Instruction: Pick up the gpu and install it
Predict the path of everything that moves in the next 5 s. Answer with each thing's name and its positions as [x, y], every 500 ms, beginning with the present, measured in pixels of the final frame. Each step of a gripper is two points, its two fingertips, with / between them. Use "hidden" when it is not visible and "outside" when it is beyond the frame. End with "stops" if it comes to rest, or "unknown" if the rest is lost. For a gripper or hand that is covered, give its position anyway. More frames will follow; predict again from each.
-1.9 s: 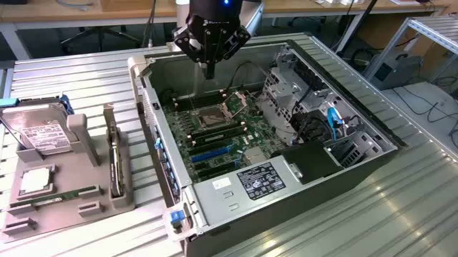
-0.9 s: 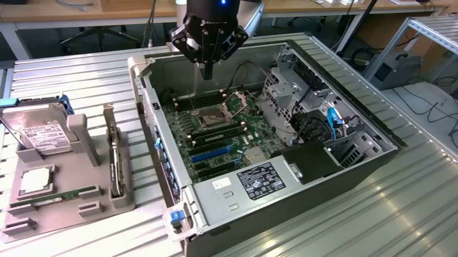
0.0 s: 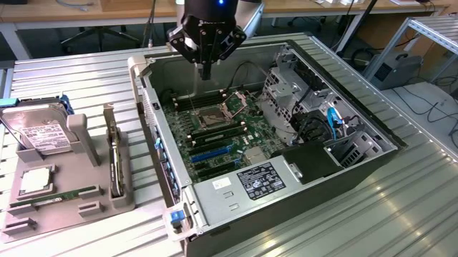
gripper: [205, 77]/[205, 77] [203, 77]/[202, 77] [201, 78]/[200, 78] [200, 78]/[200, 78] [199, 78]/[199, 78] [199, 78]/[198, 78] [198, 78]/[197, 78] stops

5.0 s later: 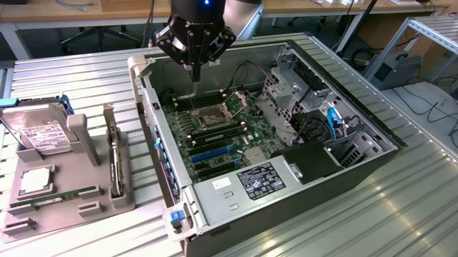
gripper: [195, 78]/[195, 79] [194, 79]/[193, 79] [192, 79]/[192, 79] [191, 79]/[191, 79] [190, 79]/[190, 79] [189, 79]/[189, 79] [188, 80]/[188, 80] [187, 80]/[187, 80] stops

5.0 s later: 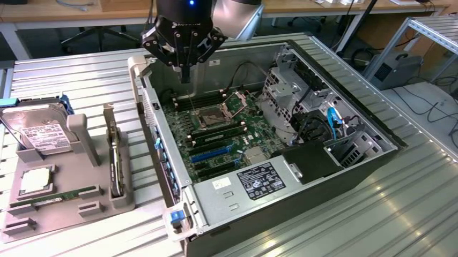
gripper: [185, 80]/[184, 80] [184, 80]/[184, 80] [183, 80]/[182, 81] [182, 81]/[181, 81] [181, 81]/[180, 81] [180, 81]/[180, 81] [179, 81]/[179, 81] [178, 81]/[178, 81] stops

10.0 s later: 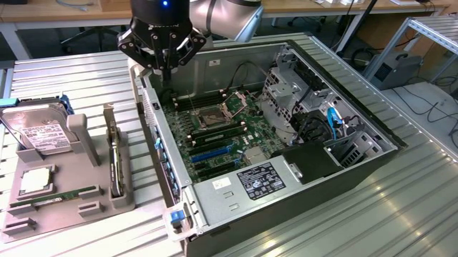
gripper: [167, 83]/[167, 83] [166, 83]/[166, 83] [165, 83]/[165, 83] [164, 84]/[164, 84] [163, 84]/[162, 84] [161, 84]/[161, 84] [160, 84]/[160, 84] [159, 84]/[159, 84] stops

